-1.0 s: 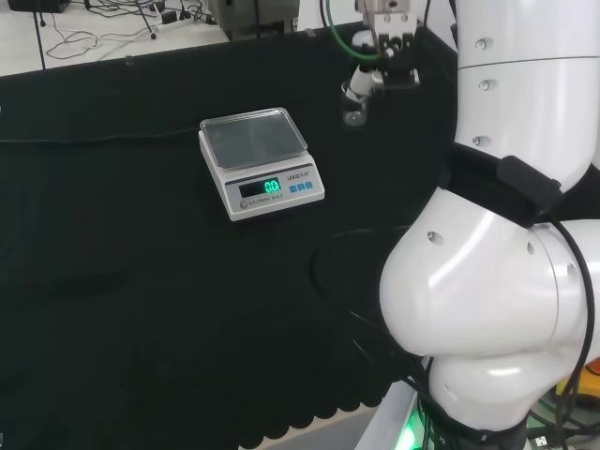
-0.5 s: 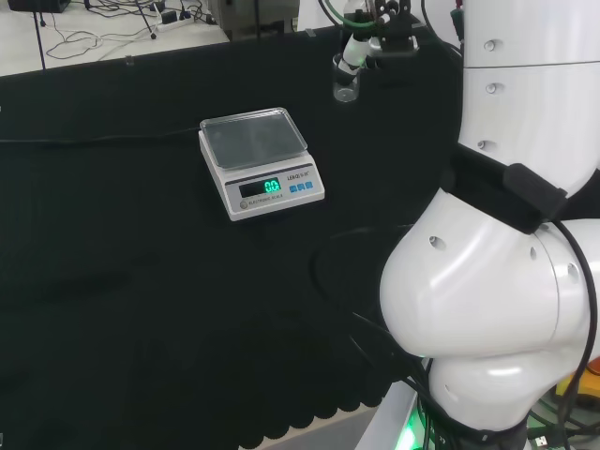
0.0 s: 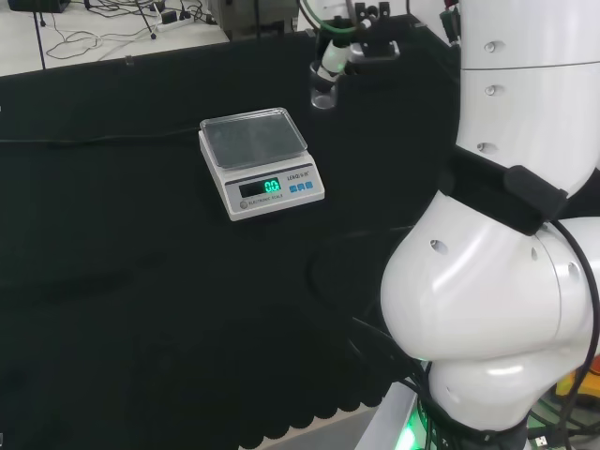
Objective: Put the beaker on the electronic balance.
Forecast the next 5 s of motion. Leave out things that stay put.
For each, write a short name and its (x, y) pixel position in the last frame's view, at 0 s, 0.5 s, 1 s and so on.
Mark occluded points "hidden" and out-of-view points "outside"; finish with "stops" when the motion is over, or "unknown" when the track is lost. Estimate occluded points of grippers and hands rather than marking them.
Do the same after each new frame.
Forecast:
clear glass beaker: (323, 85) (291, 81) (276, 88) (271, 101) (272, 107) (273, 108) (269, 113) (262, 117) (265, 125) (263, 117) (258, 118)
robot's hand: (319, 80) (286, 77) (265, 67) (266, 98) (273, 105) (269, 105) (267, 109) (248, 117) (261, 125) (256, 133) (246, 104)

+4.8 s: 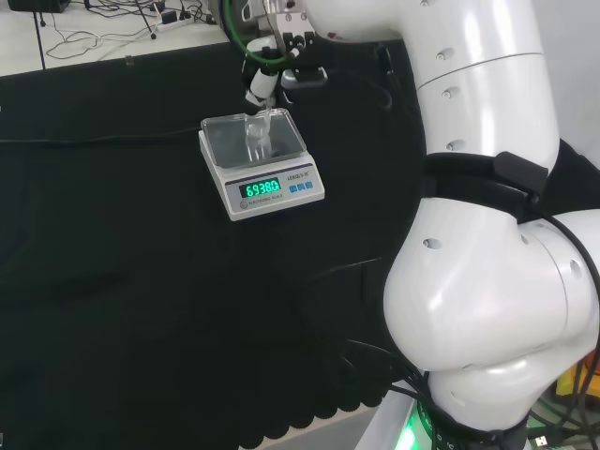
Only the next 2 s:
robot's hand: (248, 107) (250, 119) (235, 77) (256, 74) (302, 64)

